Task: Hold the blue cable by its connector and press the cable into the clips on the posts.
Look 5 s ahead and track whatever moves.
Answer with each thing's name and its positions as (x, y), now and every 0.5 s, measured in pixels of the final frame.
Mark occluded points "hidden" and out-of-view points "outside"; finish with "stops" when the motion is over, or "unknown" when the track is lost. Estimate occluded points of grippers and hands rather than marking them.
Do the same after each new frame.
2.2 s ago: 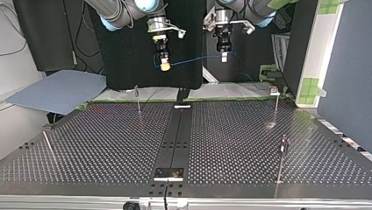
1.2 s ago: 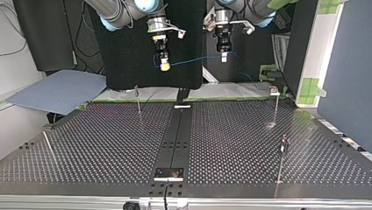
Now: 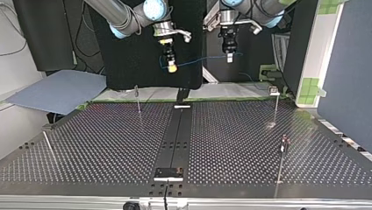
blue cable: (221, 57) (226, 66) (230, 77) (235, 90) (244, 100) (252, 106) (258, 117) (259, 124) (260, 128) (259, 130) (258, 137)
robot's left gripper: (230, 61) (240, 68) (244, 82) (257, 96) (281, 107) (291, 114) (309, 130) (306, 139) (317, 145) (315, 153) (317, 163)
robot's right gripper: (173, 68) (178, 81) (181, 95) (178, 107) (181, 110) (190, 117) (198, 123) (201, 125) (200, 128) (197, 133) (194, 137)

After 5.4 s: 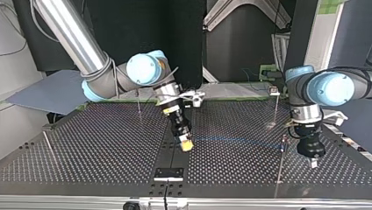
robot's left gripper: (314, 166) (309, 167) (307, 164) (304, 158) (303, 150) (294, 135) (289, 126) (289, 125) (289, 128) (286, 127) (272, 129)
robot's right gripper: (189, 143) (186, 156) stops

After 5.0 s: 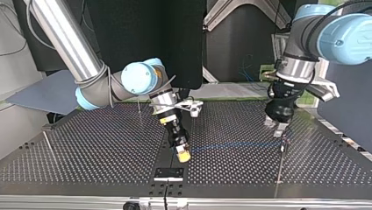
blue cable: (255, 144) (255, 144) (255, 145) (255, 145) (255, 146) (259, 137) (262, 128) (261, 125) (261, 122) (257, 118) (252, 115)
robot's left gripper: (272, 129) (271, 146) (262, 150) (263, 153) (262, 157) (262, 152) (243, 136) (223, 120) (212, 101) (207, 93) (201, 87)
robot's right gripper: (186, 154) (186, 154) (186, 154) (186, 154) (186, 154) (185, 150) (184, 138) (173, 130) (171, 111) (167, 96) (162, 81)

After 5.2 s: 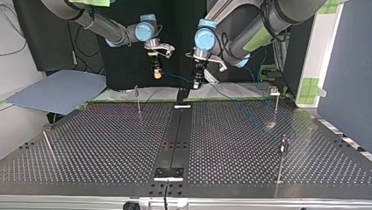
blue cable: (250, 113) (242, 112) (235, 109) (236, 99) (233, 92) (230, 90) (228, 90) (228, 92) (227, 95) (227, 98) (226, 101)
robot's left gripper: (196, 87) (180, 84) (171, 80) (167, 74) (166, 66) (161, 67) (156, 75) (150, 84) (151, 85) (152, 88) (152, 91)
robot's right gripper: (160, 74) (151, 62) (139, 63) (128, 68) (119, 73) (112, 73) (107, 81) (102, 84) (101, 87) (101, 89) (100, 92)

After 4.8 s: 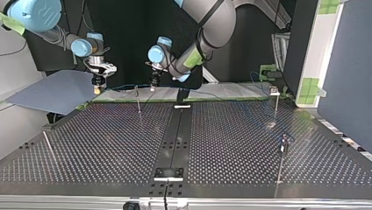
blue cable: (226, 100) (226, 103) (225, 106) (225, 110) (226, 117) (226, 109) (226, 107) (226, 103) (227, 99) (228, 95) (229, 93)
robot's left gripper: (152, 90) (151, 95) (150, 103) (154, 109) (154, 114) (157, 108) (158, 106) (157, 102) (152, 101) (160, 92) (155, 82)
robot's right gripper: (101, 91) (100, 97) (102, 102) (102, 105) (106, 108) (107, 109) (108, 108) (108, 107) (111, 101) stops

